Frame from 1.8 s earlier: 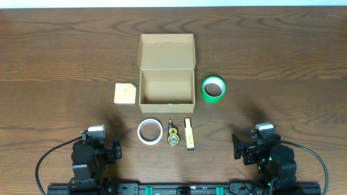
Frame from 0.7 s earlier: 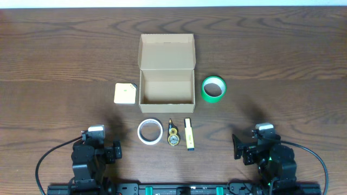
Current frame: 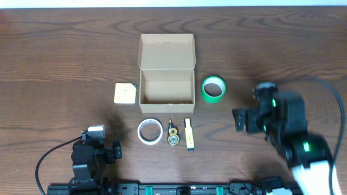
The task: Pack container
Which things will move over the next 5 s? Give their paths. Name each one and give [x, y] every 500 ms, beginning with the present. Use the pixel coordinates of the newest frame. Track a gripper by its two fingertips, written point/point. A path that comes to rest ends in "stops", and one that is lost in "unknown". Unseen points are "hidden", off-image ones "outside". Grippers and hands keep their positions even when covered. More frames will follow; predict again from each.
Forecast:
green tape roll: [214, 89] [214, 89] [214, 89] [215, 84] [201, 72] [182, 75] [172, 87] [168, 93] [165, 92] stops
robot's right gripper: [233, 109]/[261, 106] [221, 83]/[247, 81] [218, 84]/[238, 83] [225, 82]/[226, 82] [216, 60]/[217, 60] [184, 67]/[184, 67] [172, 80]/[172, 79] [169, 83]/[173, 77] [171, 82]/[181, 70] [197, 116]/[218, 106] [188, 138]/[213, 140]

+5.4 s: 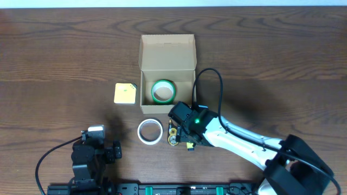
yellow highlighter: [189, 134] [189, 134] [190, 134] [196, 136] hidden hidden hidden hidden [184, 94] stops
robot's right gripper: [182, 135]/[205, 139] [184, 136]/[201, 139] [190, 137]/[194, 138] [198, 136]/[203, 137] [186, 81]/[191, 80] [182, 85]/[186, 84] [180, 90]/[184, 88] [177, 91]/[186, 87] [169, 79]/[182, 74] [189, 129]/[207, 125] [171, 136]/[192, 139]

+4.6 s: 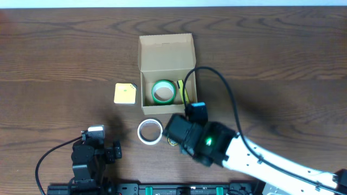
black and yellow correction tape dispenser: [173, 134] [173, 134] [173, 134] hidden hidden hidden hidden hidden hidden hidden [183, 91]
robot's right gripper: [185, 139]/[206, 137] [170, 136]/[191, 140] [168, 134]/[188, 140] [169, 137]/[183, 141] [172, 141]/[182, 143] [171, 138]/[182, 140] [175, 82]/[187, 82] [178, 89]/[189, 88] [175, 93]/[189, 91] [167, 87]/[186, 84] [183, 85]/[214, 75]

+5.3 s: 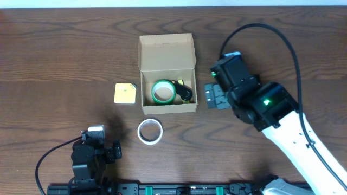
robot's left gripper: [88, 136]/[115, 135] [88, 136]/[115, 135] [88, 136]/[115, 135] [88, 136]/[115, 135] [83, 125]/[112, 124] [75, 94]/[105, 90] [90, 76]/[116, 72] [100, 86]/[123, 81] [112, 86]/[135, 83] [113, 94]/[135, 92] [114, 98]/[136, 97]
robot's right gripper: [212, 90]/[244, 84] [245, 120]/[275, 124] [252, 132]/[280, 139] stops

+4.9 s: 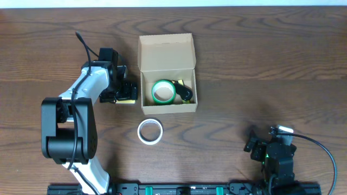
yellow sticky note pad: [125, 93] [125, 93] [124, 91] [121, 82] [115, 72] [140, 65] [161, 72] [168, 84] [168, 89] stops
robot's left gripper: [114, 99]/[136, 98] [116, 97]/[134, 97] [116, 97]/[139, 98] [120, 91]/[132, 91] [110, 78]/[124, 78] [131, 65]/[144, 66] [158, 82]/[170, 84] [158, 87]/[177, 89] [157, 81]/[181, 84] [137, 81]/[165, 83] [135, 111]/[162, 110]

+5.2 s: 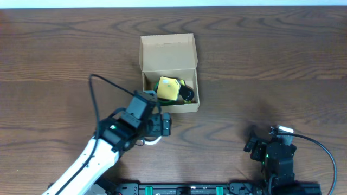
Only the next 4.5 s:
white tape roll: [150, 132] [150, 132] [150, 132] [150, 132] [150, 133] [150, 128] [151, 112] [153, 84] [149, 89] [145, 94]
robot's left gripper: [146, 121]/[171, 122] [149, 125]/[174, 125] [133, 142]/[150, 124] [136, 149]/[149, 131] [139, 152]/[148, 139] [144, 146]/[144, 145] [143, 112]/[143, 112] [146, 89]/[146, 88] [146, 97]/[155, 92] [143, 92]/[166, 79]

